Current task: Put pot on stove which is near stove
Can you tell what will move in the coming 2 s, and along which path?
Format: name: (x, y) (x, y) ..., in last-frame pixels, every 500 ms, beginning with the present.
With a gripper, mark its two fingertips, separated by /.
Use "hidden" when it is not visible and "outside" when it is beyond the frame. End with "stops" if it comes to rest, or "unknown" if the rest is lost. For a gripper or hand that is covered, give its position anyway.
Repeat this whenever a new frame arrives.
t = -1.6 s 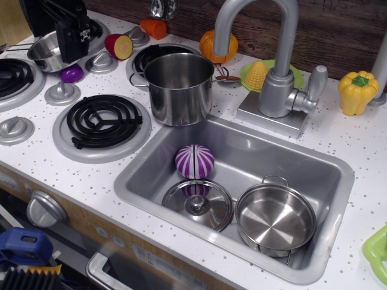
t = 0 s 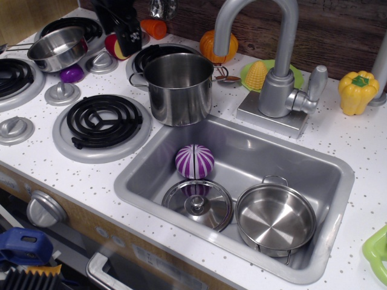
black robot gripper: (131, 54)/(109, 33) (152, 65)/(132, 46) (164, 72)/(147, 58) (163, 74)/(150, 64) (160, 72)/(154, 66)

